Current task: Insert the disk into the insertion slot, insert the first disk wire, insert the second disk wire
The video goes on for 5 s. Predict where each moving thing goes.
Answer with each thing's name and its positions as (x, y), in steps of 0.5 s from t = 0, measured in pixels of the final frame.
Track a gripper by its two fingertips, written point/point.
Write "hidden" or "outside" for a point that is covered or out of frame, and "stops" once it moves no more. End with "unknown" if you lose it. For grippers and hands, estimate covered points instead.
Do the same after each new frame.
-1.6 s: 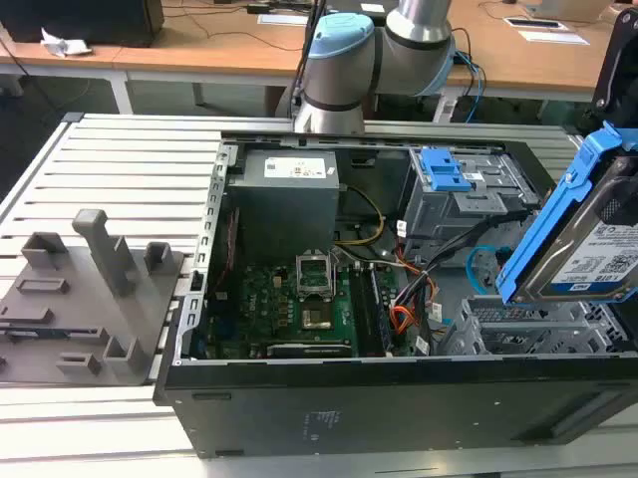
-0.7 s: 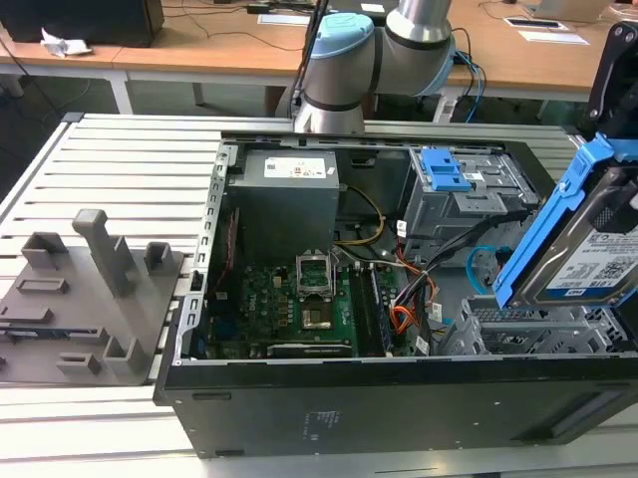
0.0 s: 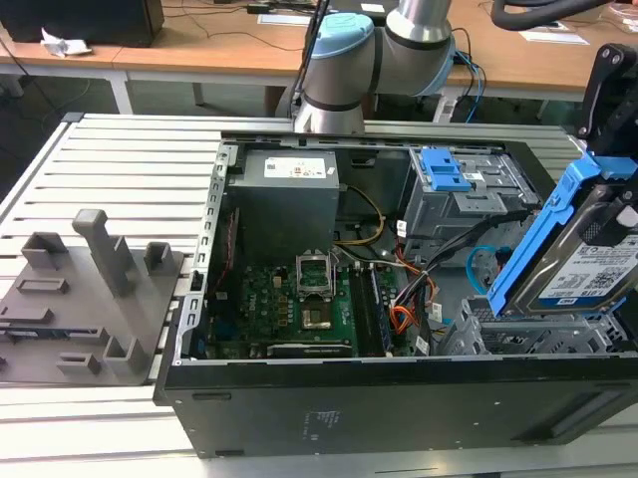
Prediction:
hard disk in blue caddy: (594, 242) (587, 246) (578, 244) (567, 236) (563, 239) (566, 246) (566, 251) (562, 256) (553, 267) (544, 278) (540, 283)
gripper: (576, 207)/(596, 234) (570, 215)/(589, 242) (560, 211)/(577, 237) (549, 201)/(565, 226) (546, 210)/(562, 235) (548, 217)/(564, 242) (548, 220)/(564, 245) (545, 226)/(560, 251) (537, 238)/(551, 263) (529, 249)/(542, 273) (522, 258)/(535, 282)

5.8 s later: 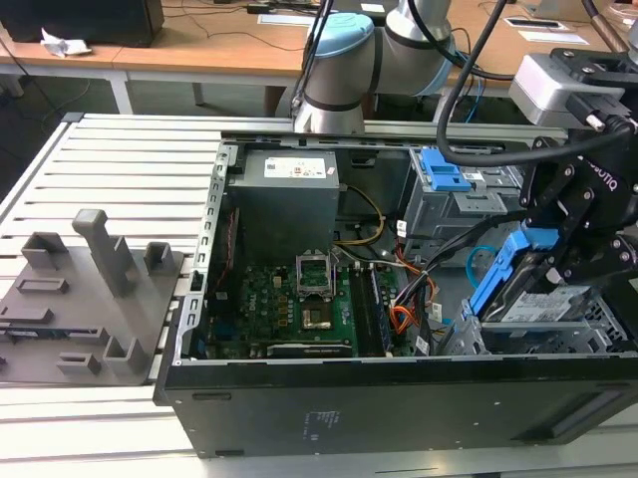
hard disk in blue caddy: (534, 291) (514, 324) (501, 345) stops
gripper: (521, 259)/(534, 284) (520, 256)/(536, 287) (523, 263)/(532, 281) (527, 271)/(527, 272) (527, 271)/(527, 272) (534, 271)/(534, 272) (531, 278)/(532, 278) (526, 285)/(527, 285) (522, 291)/(522, 291) (516, 299)/(516, 299) (511, 306)/(511, 306)

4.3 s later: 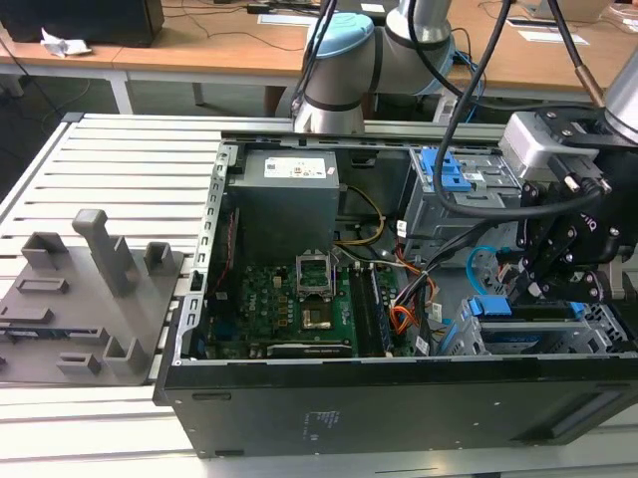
gripper: (518, 295)/(519, 296) (513, 303)/(513, 304) (513, 303)/(513, 303) (522, 291)/(523, 291) (524, 289)/(524, 289) (524, 289)/(524, 289) (524, 288)/(525, 290) (518, 274)/(532, 303) (535, 274)/(551, 303) (545, 272)/(561, 301) (535, 251)/(550, 277)

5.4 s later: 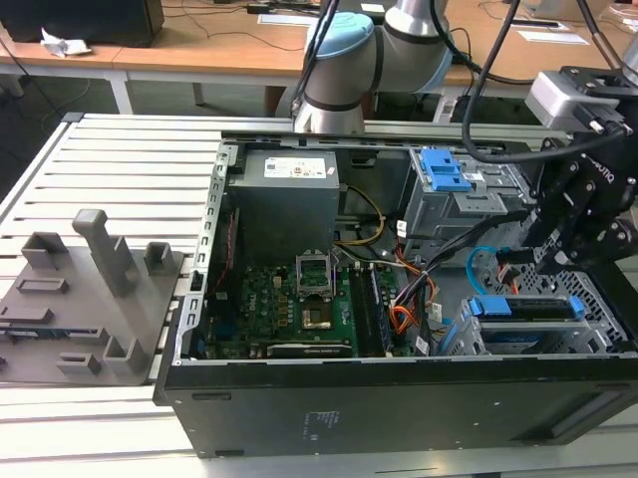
red and orange disk wire with black connector: (508, 277) (508, 277) (508, 277) (508, 277) (508, 277) (508, 277) (508, 277) (511, 280) (514, 283) (518, 286) (520, 287)
gripper: (531, 243)/(545, 268) (526, 234)/(539, 258) (522, 234)/(535, 258) (512, 242)/(525, 266) (512, 243)/(525, 266) (516, 252)/(520, 258) (517, 254)/(521, 260) (523, 265)/(527, 272) (528, 274)/(532, 282) (532, 281)/(535, 289) (532, 285)/(536, 292)

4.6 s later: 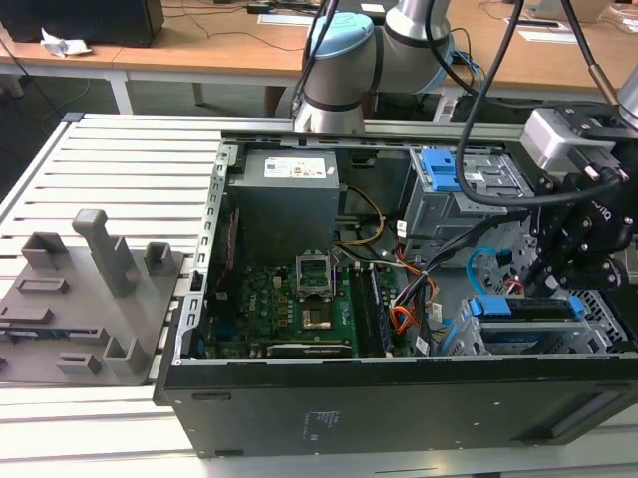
gripper: (532, 282)/(535, 289) (533, 285)/(537, 293) (540, 286)/(544, 293) (543, 288)/(547, 296) (544, 291)/(548, 298) (544, 292)/(548, 300) (545, 288)/(549, 295) (545, 290)/(548, 297) stops

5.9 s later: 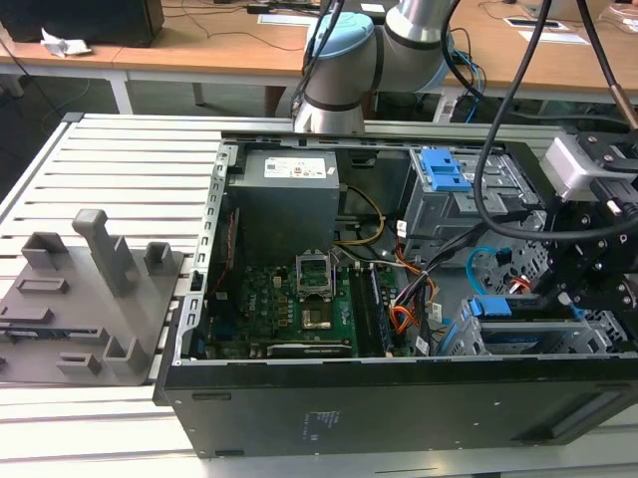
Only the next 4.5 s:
gripper: (541, 289)/(548, 304) (556, 271)/(564, 285) (562, 263)/(571, 277) (563, 264)/(570, 277) (567, 269)/(567, 270) (564, 269)/(564, 270) (546, 270)/(547, 270) (538, 270)/(538, 271) stops

